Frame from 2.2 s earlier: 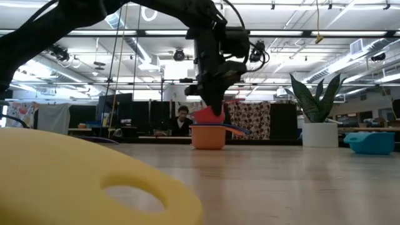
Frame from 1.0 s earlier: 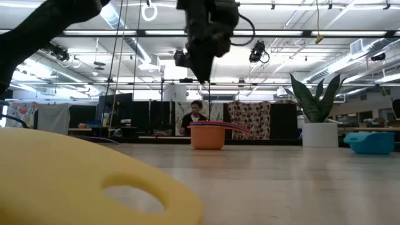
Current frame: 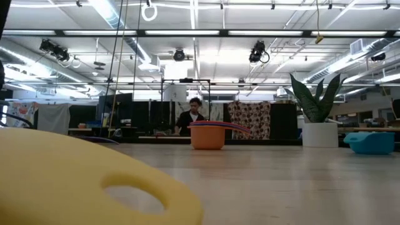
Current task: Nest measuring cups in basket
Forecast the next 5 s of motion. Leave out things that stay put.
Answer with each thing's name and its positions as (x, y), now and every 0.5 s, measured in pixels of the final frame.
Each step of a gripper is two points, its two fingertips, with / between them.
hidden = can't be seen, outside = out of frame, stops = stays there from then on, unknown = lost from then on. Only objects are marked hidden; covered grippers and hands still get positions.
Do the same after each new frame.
teal measuring cup: (371, 142) (371, 142) (371, 142) (371, 142) (371, 142) (371, 142) (371, 142) (374, 142) (376, 142) (360, 135) (348, 122)
robot's right gripper: outside (386, 21)/(371, 30) (395, 53)/(380, 61) (381, 98)/(359, 101) (375, 131)/(352, 131) (373, 134)/(341, 133) (374, 135)/(342, 135) (388, 154)/(357, 152) (388, 155)/(363, 154) (379, 147)/(355, 147) (324, 121)/(312, 120)

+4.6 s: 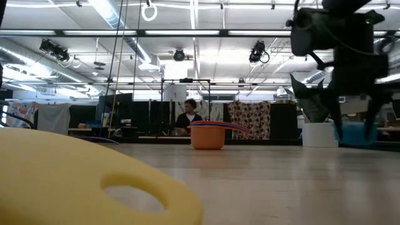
teal measuring cup: (356, 134) (346, 119) (333, 121) (310, 110) (307, 110) (283, 107) (248, 101) (231, 118) (239, 131) (268, 138) (278, 141)
robot's left gripper: outside outside outside outside (228, 7)/(223, 10) (228, 25)/(224, 28) (181, 52)/(173, 52) (177, 68)/(165, 68) (188, 92)/(178, 93) (179, 95)/(173, 95) (165, 98)/(159, 97)
robot's right gripper: (366, 142)/(343, 140) (317, 120)/(309, 119) (297, 120)/(308, 122) (285, 119)/(300, 122) (279, 117)/(292, 121) (258, 109)/(270, 115) (238, 99)/(250, 107) (219, 126)/(233, 136) (220, 130)/(234, 139) (253, 147)/(270, 151) (268, 154)/(289, 157)

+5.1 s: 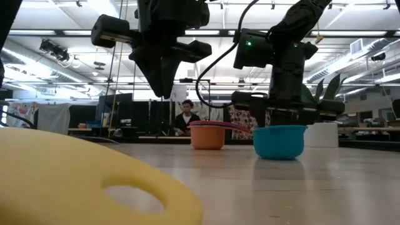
teal measuring cup: (279, 142) (287, 144) (295, 144) (297, 144) (297, 144) (297, 144) (297, 144) (297, 144) (293, 142) (274, 136) (272, 143)
robot's left gripper: (165, 98)/(159, 97) (161, 99)/(155, 99) (161, 103)/(156, 102) (160, 103)/(155, 102) (206, 94)/(202, 94) (251, 64)/(249, 65) (266, 74)/(262, 74) (281, 98)/(270, 105) (297, 117)/(286, 127) (291, 131)/(281, 140) (271, 106)/(260, 111)
robot's right gripper: (263, 153)/(292, 158) (259, 149)/(295, 157) (261, 138)/(280, 144) (269, 97)/(275, 98) (263, 24)/(263, 24) outside outside stops

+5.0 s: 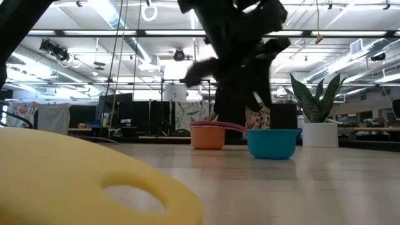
pink measuring cup: (211, 130) (211, 130) (211, 130) (211, 130) (211, 130) (211, 130) (211, 130) (209, 130) (214, 130) (221, 130) (225, 130)
orange measuring cup: (210, 137) (210, 137) (210, 137) (210, 137) (210, 137) (210, 137) (210, 137) (207, 137) (212, 137) (219, 137) (223, 137)
dark blue measuring cup: (211, 133) (211, 133) (211, 133) (211, 133) (211, 133) (211, 133) (211, 133) (208, 133) (214, 133) (221, 133) (224, 133)
teal measuring cup: (272, 143) (268, 141) (265, 138) (261, 136) (243, 124) (225, 112) (206, 100) (201, 117) (208, 122) (213, 121) (217, 119)
robot's left gripper: (271, 106)/(260, 111) (258, 114)/(247, 117) (255, 141)/(244, 144) (249, 147)/(247, 147) (251, 97)/(250, 97) (234, 77)/(235, 77) (223, 103)/(224, 102) (219, 121)/(220, 121) (224, 123)/(231, 121) (228, 120)/(236, 117) (231, 110)/(238, 107)

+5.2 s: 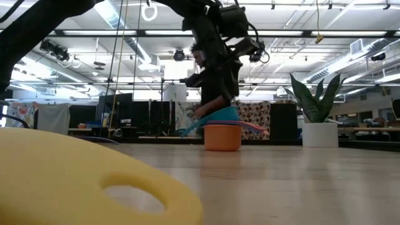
pink measuring cup: (226, 130) (221, 130) (216, 130) (212, 129) stops
orange measuring cup: (224, 137) (219, 137) (214, 137) (210, 137) stops
dark blue measuring cup: (225, 133) (220, 133) (215, 133) (211, 133) stops
teal measuring cup: (219, 118) (214, 121) (208, 124) (204, 126) stops
robot's left gripper: (231, 101)/(238, 97) (234, 100)/(240, 97) (240, 110)/(246, 107) (244, 114)/(251, 112) (211, 49)/(216, 45) (166, 60)/(170, 59) (153, 114)/(156, 115) (161, 117)/(164, 117) (162, 121)/(165, 121) (169, 125)/(172, 124) (176, 123)/(180, 121)
robot's right gripper: outside outside outside outside outside (277, 4)/(277, 4) (255, 38)/(255, 38) (265, 77)/(265, 77) (258, 114)/(258, 114) (250, 126)/(250, 126) (246, 130)/(246, 130)

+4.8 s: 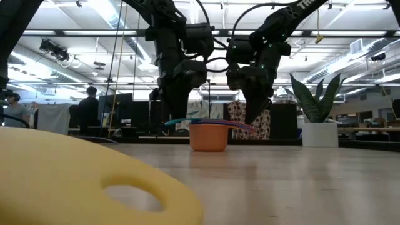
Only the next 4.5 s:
robot's left gripper: (179, 123)/(183, 121) (168, 123)/(172, 122) (190, 118)/(194, 115) (185, 118)/(190, 115) (192, 122)/(197, 119) (178, 129)/(182, 127) (197, 123)/(199, 121) (188, 120)/(190, 117) (128, 69)/(128, 62) (88, 43)/(85, 30)
robot's right gripper: (247, 126)/(247, 126) (247, 147)/(247, 147) (236, 142)/(236, 142) (233, 141)/(233, 141) (232, 141)/(232, 141) (233, 140)/(233, 140) (234, 141)/(234, 141) (237, 141)/(237, 141) (248, 97)/(248, 97) (266, 30)/(266, 31)

